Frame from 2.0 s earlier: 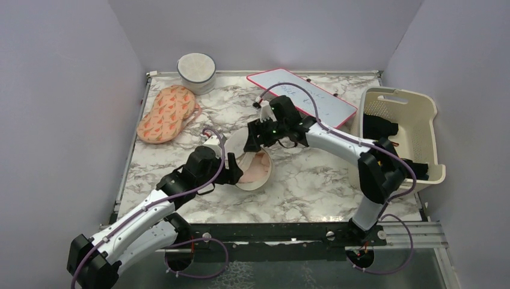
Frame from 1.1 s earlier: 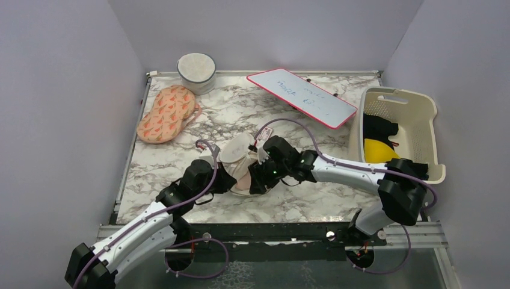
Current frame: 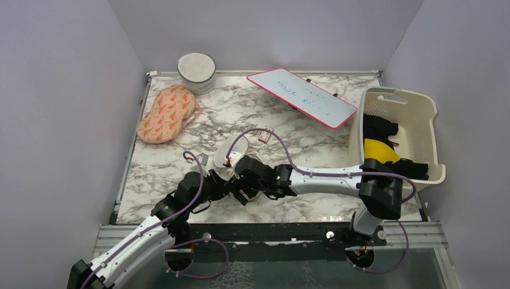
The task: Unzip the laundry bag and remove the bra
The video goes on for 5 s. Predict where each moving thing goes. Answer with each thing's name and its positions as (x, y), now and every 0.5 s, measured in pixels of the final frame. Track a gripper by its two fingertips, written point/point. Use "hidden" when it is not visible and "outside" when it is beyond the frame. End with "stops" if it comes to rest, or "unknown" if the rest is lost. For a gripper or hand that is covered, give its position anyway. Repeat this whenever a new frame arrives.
pale pink bra: hidden (247, 176) (248, 176) (246, 176) (241, 176) (236, 176) (252, 152) (282, 121) (312, 89) (403, 83) (432, 121)
robot's left gripper: (233, 185)/(234, 184) (230, 187)/(231, 187) (231, 186)/(232, 186) (231, 185)/(232, 185) (230, 180)/(232, 180) (230, 179)/(232, 178) (230, 179)/(232, 178) (225, 175)/(236, 174) (217, 164)/(238, 164) (215, 155)/(238, 157) (215, 152)/(239, 157)
robot's right gripper: (235, 196)/(247, 181) (233, 189)/(243, 176) (239, 182)/(241, 180) (237, 182)/(238, 181) (235, 186)/(236, 184) (233, 181)/(234, 180) (244, 137)/(246, 136) (285, 118)/(287, 117) (315, 74)/(317, 73) (407, 56)/(409, 56) (425, 109)/(427, 110)

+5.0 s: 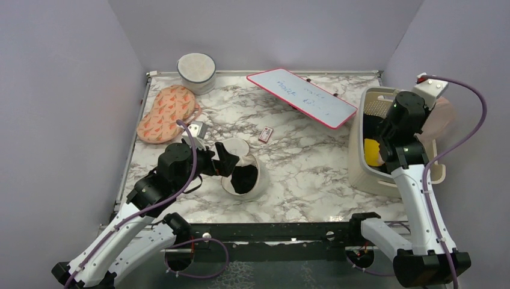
pale pink bra: (432, 121) (396, 124) (374, 141) stops
robot's left gripper: (215, 152)/(239, 157) (215, 153)/(239, 158) (215, 153)/(238, 157) (216, 163)/(239, 166) (218, 173)/(237, 172) (224, 185)/(229, 183) (226, 189)/(228, 189) (228, 189)/(229, 188) stops
robot's right gripper: (425, 109)/(427, 110) (394, 113)/(395, 113) (370, 110)/(390, 114) (340, 91)/(360, 90) (251, 158)/(257, 150) (241, 197)/(245, 193) (248, 203)/(253, 199) (231, 189)/(239, 179) (233, 183)/(238, 173) (233, 177)/(237, 170) (231, 181)/(240, 167)

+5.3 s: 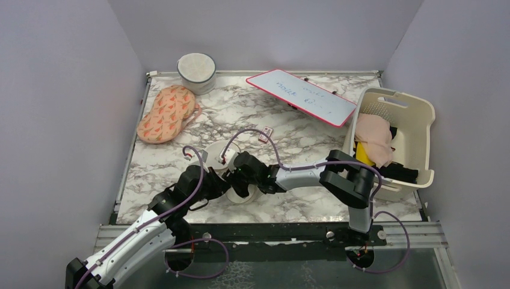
black bra: (241, 183) (242, 182) (244, 182) (243, 177) (240, 170) (240, 168) (245, 170) (248, 164) (277, 152) (323, 134) (356, 124)
robot's left gripper: (228, 186)/(230, 185) (228, 185)/(230, 185) (228, 183)/(230, 183) (228, 183)/(230, 183) (231, 184)/(233, 184) (234, 184)/(235, 184) (231, 180)/(232, 180) (230, 180)/(232, 180) (228, 181)/(232, 180) (218, 172)/(236, 170) (212, 167)/(232, 167)
robot's right gripper: (231, 180)/(238, 169) (237, 174)/(238, 172) (237, 186)/(238, 185) (231, 175)/(232, 174) (226, 163)/(227, 162) (225, 154)/(226, 153) (231, 160)/(232, 159) (234, 146)/(235, 145) (269, 130)/(271, 129) (323, 108)/(325, 108) (394, 85)/(396, 86)

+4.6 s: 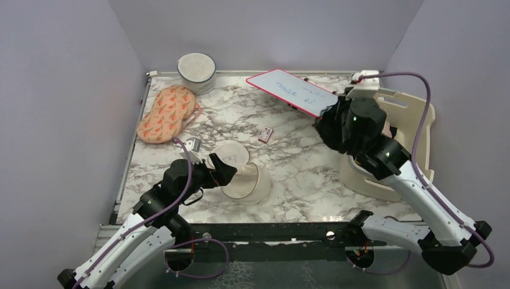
white round mesh laundry bag: (242, 174) (242, 174) (242, 174) (242, 174) (242, 174) (242, 174) (242, 174) (242, 174) (240, 172) (231, 163) (228, 159)
black bra: (335, 129) (364, 123) (373, 125) (373, 130) stops
robot's left gripper: (217, 170)/(236, 169) (211, 167)/(231, 167) (210, 167)/(231, 167) (211, 168)/(232, 168) (208, 170)/(232, 167) (200, 163)/(218, 150) (211, 172)/(219, 158) (213, 166)/(218, 158) (218, 161)/(220, 158) (205, 137)/(205, 136) (205, 134)/(206, 134)
robot's right gripper: (346, 96)/(348, 96) (399, 90)/(401, 91) (382, 111)/(384, 112) (380, 93)/(399, 101) (329, 95)/(345, 93) (324, 114)/(337, 108) (322, 119)/(335, 113) (322, 121)/(335, 115) (322, 122)/(334, 116) (321, 122)/(334, 116) (314, 125)/(325, 119)

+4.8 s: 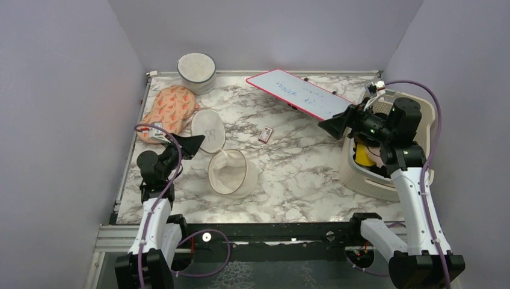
white round mesh laundry bag: (226, 158) (230, 159) (233, 160) (235, 162) (235, 163) (235, 163) (234, 164) (233, 168) (233, 171) stops
robot's left gripper: (202, 134)/(203, 134) (213, 135)/(214, 136) (221, 140)/(222, 142) (225, 144)/(226, 145) (227, 146)/(228, 148) (217, 133)/(229, 144) (171, 133)/(193, 131) (165, 139)/(187, 134) stops
robot's right gripper: (320, 122)/(332, 116) (287, 138)/(297, 130) (256, 127)/(266, 128) (248, 135)/(252, 113) (241, 132)/(239, 121) (244, 137)/(243, 135) (239, 144)/(239, 142) (233, 155)/(233, 153) (234, 174)/(234, 169) (228, 182)/(230, 168) (211, 175)/(218, 159)

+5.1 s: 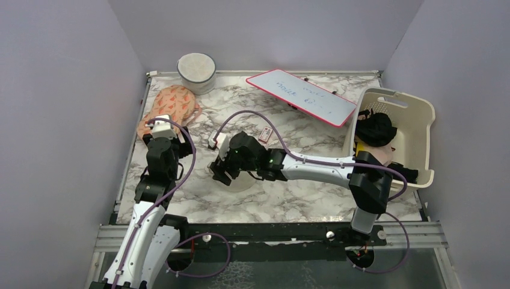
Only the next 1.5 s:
robot's left gripper: (166, 139)/(188, 135) (167, 138)/(189, 135) (195, 134)/(215, 137) (208, 109)/(229, 118)
robot's right gripper: (213, 178)/(220, 163) (222, 195)/(230, 181) (245, 157)/(258, 142) (322, 109)/(349, 102)

